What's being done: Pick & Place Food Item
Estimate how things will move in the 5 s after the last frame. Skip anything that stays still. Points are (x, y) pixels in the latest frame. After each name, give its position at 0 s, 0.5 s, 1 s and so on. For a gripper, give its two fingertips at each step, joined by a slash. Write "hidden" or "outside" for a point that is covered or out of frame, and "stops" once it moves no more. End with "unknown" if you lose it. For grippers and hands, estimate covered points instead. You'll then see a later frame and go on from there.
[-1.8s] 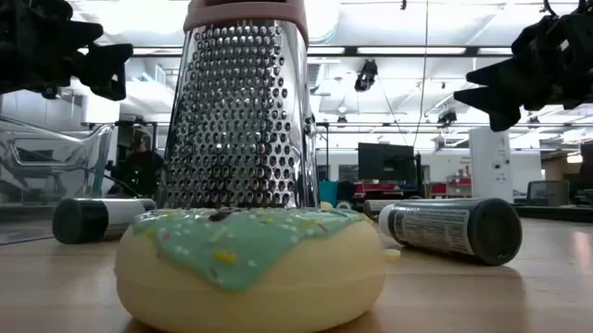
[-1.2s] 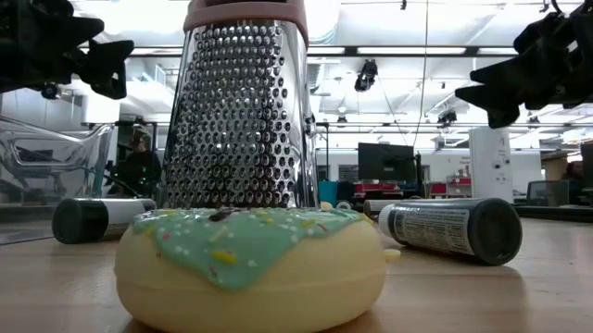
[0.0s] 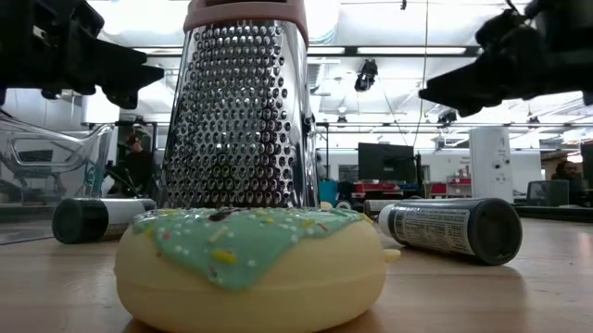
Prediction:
clear plastic bin: (48, 179) (48, 179) (48, 179) (48, 179) (48, 179) (48, 179) (48, 179) (49, 179) (50, 169) (54, 158) (56, 157)
dark bottle with white label: (104, 220) (104, 220) (104, 220) (104, 220) (104, 220) (104, 220) (104, 220) (105, 220) (111, 220) (120, 221) (122, 221)
robot's left gripper: (164, 73)/(146, 60) (170, 86)/(154, 74) (170, 98)/(156, 88) (182, 119)/(174, 110) (182, 142)/(179, 134) (137, 143)/(126, 146) (126, 163)/(112, 166) (108, 196)/(91, 200) (117, 184)/(107, 191) (105, 178)/(95, 186) (110, 191)/(97, 195)
robot's right gripper: (423, 86)/(416, 95) (386, 126)/(381, 131) (383, 139)/(379, 144) (383, 141)/(380, 146) (392, 153)/(388, 157) (404, 168)/(399, 171) stops

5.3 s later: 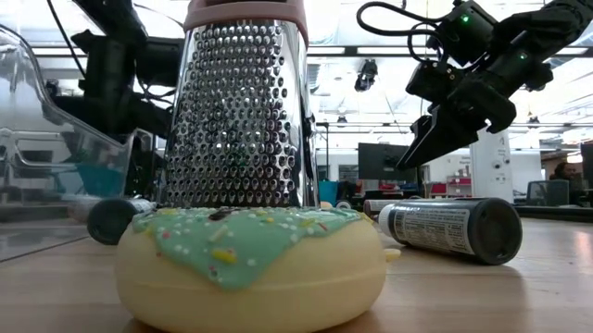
pink food coloring bottle: hidden hidden hidden hidden hidden hidden hidden (112, 164) (121, 122) (114, 96) (77, 70)
robot's left gripper: (105, 198)/(91, 196) (128, 188)/(113, 178) (120, 186)/(106, 190) (109, 200)/(94, 204) (99, 222)/(81, 227) (93, 223)/(92, 223) (121, 209)/(121, 209) (155, 143)/(155, 143) (160, 88)/(160, 88) (147, 51)/(147, 51) outside
robot's right gripper: (408, 166)/(399, 170) (409, 167)/(400, 170) (408, 166)/(400, 170) (409, 167)/(400, 170) (409, 167)/(400, 170) (409, 167)/(400, 170) (409, 167)/(400, 170) (408, 166)/(399, 169) (404, 161)/(395, 165) (399, 156)/(391, 161) (396, 153)/(389, 158)

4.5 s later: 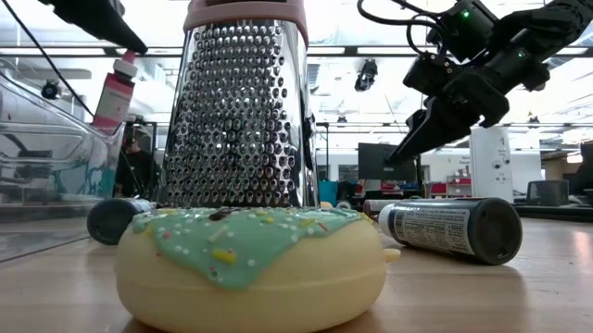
pink food coloring bottle: (114, 96) (77, 70) (40, 43) (17, 69) (12, 129) (10, 168) (6, 170) stops
robot's left gripper: (147, 51)/(147, 51) outside outside outside (24, 38)/(22, 37) (22, 73)/(20, 72) outside outside (63, 17)/outside (130, 45)/(102, 31) (149, 51)/(136, 45)
robot's right gripper: (399, 156)/(391, 161) (396, 153)/(389, 158) (395, 150)/(388, 156) (394, 148)/(387, 154) (392, 145)/(385, 152) (391, 145)/(385, 152) (391, 144)/(384, 151) (391, 144)/(384, 152) (391, 145)/(384, 152) (402, 171)/(401, 171) (404, 182)/(405, 179)

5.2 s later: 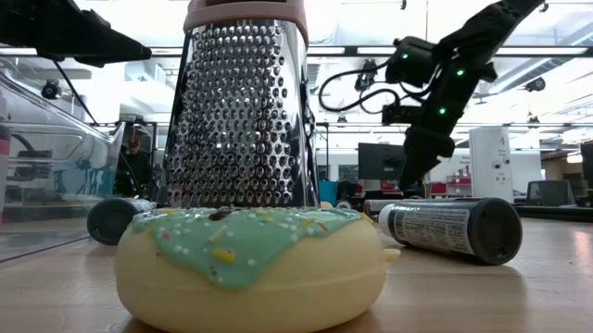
dark red bottle with red tip: (391, 207) (391, 207) (391, 207) (391, 207) (391, 207) (391, 207) (391, 206) (390, 202) (378, 178) (352, 131) (326, 84)
robot's left gripper: (150, 52)/(140, 47) (150, 52)/(140, 47) (150, 51)/(139, 47) (150, 51)/(139, 47) (150, 51)/(139, 47) (150, 51)/(140, 46) (150, 51)/(140, 46) (150, 51)/(140, 46) (150, 51)/(140, 46) (163, 10)/(157, 2) (210, 12)/(211, 4)
robot's right gripper: (400, 191)/(400, 187) (404, 196)/(400, 186) (421, 205)/(413, 197) (405, 206)/(398, 199) (397, 208)/(390, 203) (396, 211)/(390, 207) (396, 213)/(393, 210) (395, 211)/(394, 211) (382, 181)/(382, 181) (356, 123)/(356, 123) (328, 87)/(328, 87)

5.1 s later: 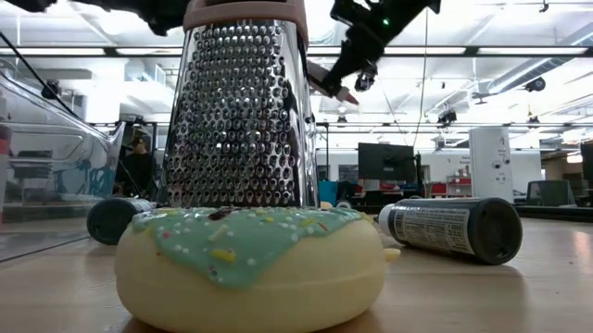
dark red bottle with red tip: (321, 80) (285, 71) (279, 68) (281, 68) (280, 68) (280, 68) (279, 68) (278, 67) hidden hidden hidden
robot's left gripper: (218, 13)/(218, 4) (237, 30)/(240, 23) (247, 46)/(251, 42) (264, 52)/(268, 44) (263, 61)/(268, 56) (271, 63)/(277, 58) (273, 58)/(275, 56) (273, 57)/(275, 55) (268, 60)/(271, 59) (222, 23)/(224, 19) outside
robot's right gripper: (322, 81)/(322, 81) (286, 71)/(286, 71) (283, 64)/(283, 64) (284, 66)/(285, 66) (284, 66)/(284, 66) (284, 65)/(284, 65) (283, 64)/(283, 64) (282, 63)/(283, 63) (289, 54)/(292, 56) (285, 43)/(287, 47) outside

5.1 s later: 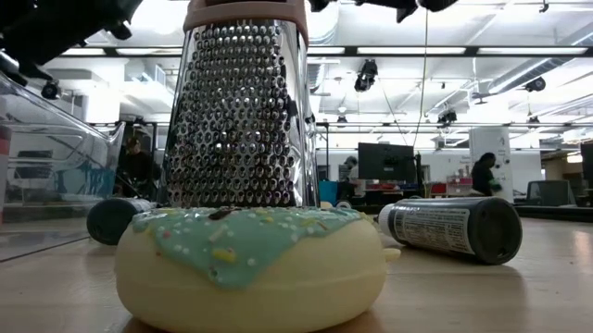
dark red bottle with red tip: hidden hidden hidden hidden (185, 16) (156, 18) (122, 23) (79, 16) hidden hidden hidden
robot's left gripper: outside outside outside (193, 5)/outside (174, 17)/(171, 10) (146, 15)/(140, 7) (115, 19)/(105, 8) outside outside outside outside
robot's right gripper: outside outside outside (281, 1)/(277, 14) outside/(320, 11) (400, 13)/(388, 28) (425, 38)/(412, 53) (434, 16)/(417, 33) (436, 14)/(418, 32) (438, 2)/(419, 22) outside

